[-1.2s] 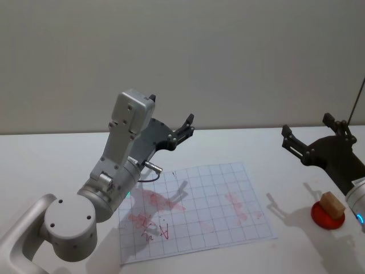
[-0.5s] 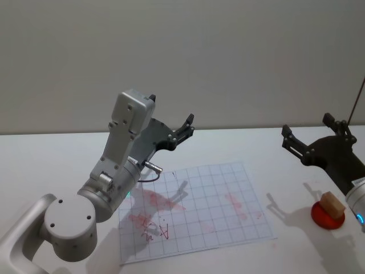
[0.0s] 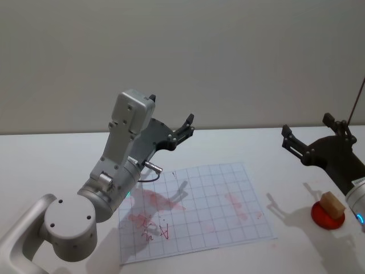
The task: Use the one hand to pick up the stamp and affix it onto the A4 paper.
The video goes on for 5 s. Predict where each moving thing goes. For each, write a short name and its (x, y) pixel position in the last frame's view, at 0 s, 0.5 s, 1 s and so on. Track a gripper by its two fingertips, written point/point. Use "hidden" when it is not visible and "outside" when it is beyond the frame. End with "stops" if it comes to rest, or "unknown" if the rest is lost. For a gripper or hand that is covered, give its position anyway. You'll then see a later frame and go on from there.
wooden stamp: (331, 206) (331, 206) (331, 206) (331, 206) (331, 206) (331, 206) (331, 206) (326, 204) (306, 188) (287, 173) (249, 184)
robot's right gripper: (285, 131)/(323, 119) (286, 134)/(324, 122) (311, 163)/(351, 152) (332, 193)/outside (323, 205)/(362, 193) (313, 212)/(349, 200) (315, 209)/(338, 202) (322, 208)/(330, 205) (314, 196)/(322, 193) (283, 173)/(291, 169) (237, 182)/(244, 177)

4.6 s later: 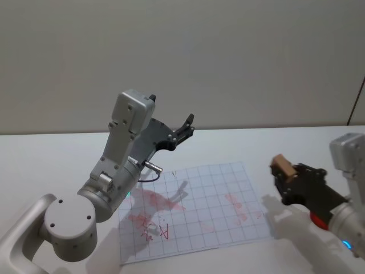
wooden stamp: (283, 170) (241, 187) (227, 198) (221, 208) (228, 183) (245, 152) (301, 159) (344, 184) (341, 199) (335, 208) (330, 209)
robot's right gripper: (275, 170)/(282, 166) (230, 188)/(236, 183) (215, 211)/(220, 206) (213, 216)/(219, 211) (213, 196)/(219, 192) (236, 151)/(243, 147) (292, 153)/(300, 149) (336, 187)/(345, 184) (334, 202)/(342, 199) (325, 208)/(333, 205) (314, 213)/(337, 203)

